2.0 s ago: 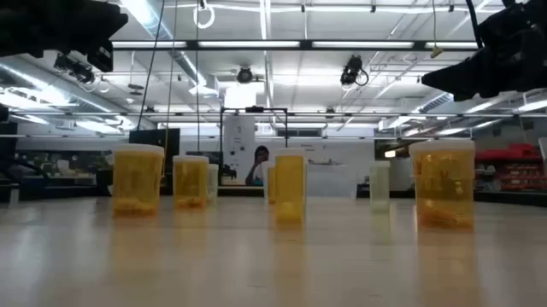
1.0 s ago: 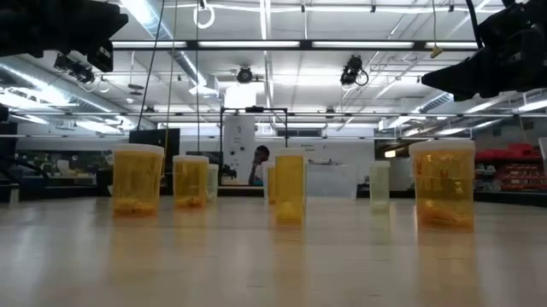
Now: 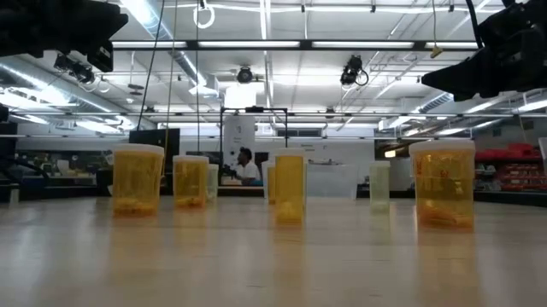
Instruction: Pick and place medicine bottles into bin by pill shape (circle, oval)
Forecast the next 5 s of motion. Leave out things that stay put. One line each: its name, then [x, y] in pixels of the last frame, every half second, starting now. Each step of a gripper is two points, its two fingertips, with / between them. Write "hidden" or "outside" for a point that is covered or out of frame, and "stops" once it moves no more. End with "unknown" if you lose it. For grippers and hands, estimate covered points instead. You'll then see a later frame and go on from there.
robot's right gripper: [422, 81]/[420, 83] [423, 81]/[420, 83] [422, 81]/[420, 83] [422, 81]/[420, 83] [422, 80]/[420, 82] [422, 67]/[419, 70] [419, 70]/[417, 74] [404, 88]/[403, 91] [393, 102]/[393, 105] [371, 117]/[371, 119] [346, 129]/[346, 131]

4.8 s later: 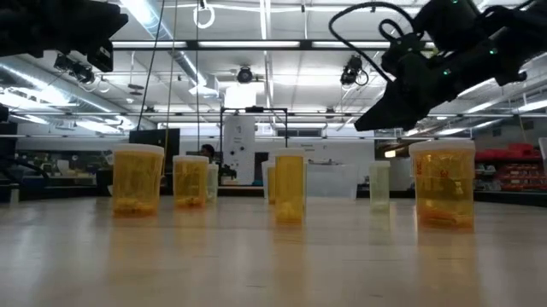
robot's right gripper: [354, 128]/[355, 130] [333, 122]/[333, 125] [323, 113]/[321, 118] [316, 93]/[313, 97] [301, 104]/[295, 104] [298, 92]/[291, 95] [291, 93]/[286, 97] [280, 83]/[276, 89] [290, 93]/[280, 101] [297, 128]/[284, 128] [298, 157]/[286, 155]

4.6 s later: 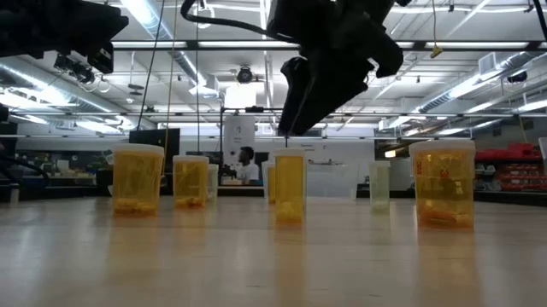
pale translucent pill bottle: [297, 186] hidden hidden hidden [282, 156] [281, 142] [289, 142] [310, 153] [317, 168] [317, 173] [317, 176]
robot's right gripper: [296, 134]/[283, 133] [297, 161]/[286, 158] [297, 172]/[287, 169] [288, 166]/[283, 164] [269, 124]/[266, 125] [268, 120]/[269, 120] [285, 132]/[287, 132] [306, 147]/[310, 147] [311, 163]/[316, 162] [317, 170]/[322, 169] [313, 170]/[318, 169]

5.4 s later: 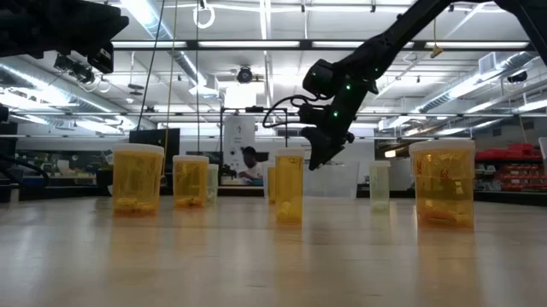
pale translucent pill bottle: [315, 175] [307, 165] [295, 151] hidden hidden hidden hidden hidden hidden hidden hidden
robot's right gripper: [311, 169]/[317, 168] [299, 158]/[305, 158] [290, 142]/[296, 142] [288, 145]/[294, 145] [280, 163]/[286, 163] [280, 176]/[285, 175] [279, 178]/[286, 176] [279, 174]/[287, 172] [280, 158]/[289, 157] [285, 127]/[291, 130] [318, 141]/[320, 144]

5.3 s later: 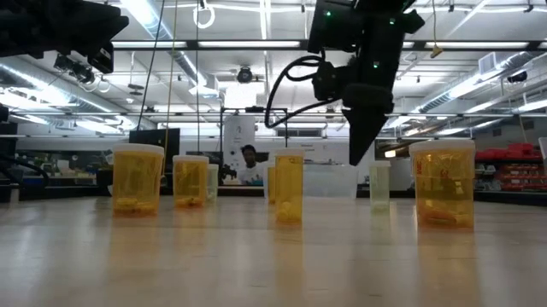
pale translucent pill bottle: [379, 186] [382, 186] [383, 186] [385, 186] [385, 186] [372, 175] [344, 139] [316, 111] [291, 112] [301, 140] [305, 156]
robot's right gripper: [355, 165]/[357, 163] [363, 169]/[369, 169] [365, 165]/[368, 168] [381, 168]/[381, 168] [390, 183]/[389, 182] [372, 170]/[372, 170] [336, 127]/[338, 130] [315, 104]/[319, 107] [284, 107]/[289, 109] [299, 138]/[304, 139] [302, 162]/[306, 162]

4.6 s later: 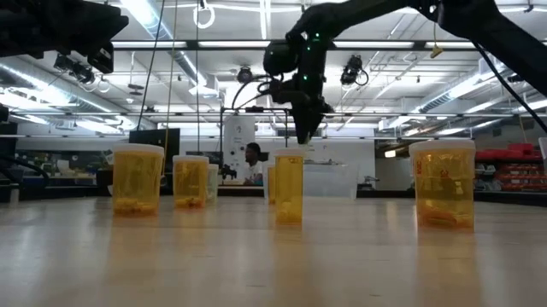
pale translucent pill bottle: [303, 146] [305, 159] [307, 171] [308, 180] stops
robot's right gripper: [302, 144]/[306, 144] [303, 166]/[307, 166] [305, 181]/[309, 181] [303, 182]/[310, 181] [296, 168]/[305, 168] [288, 141]/[296, 143] [281, 124]/[286, 129] [282, 105]/[280, 112] [289, 75]/[271, 88] [299, 111]/[275, 119] [297, 144]/[269, 146]

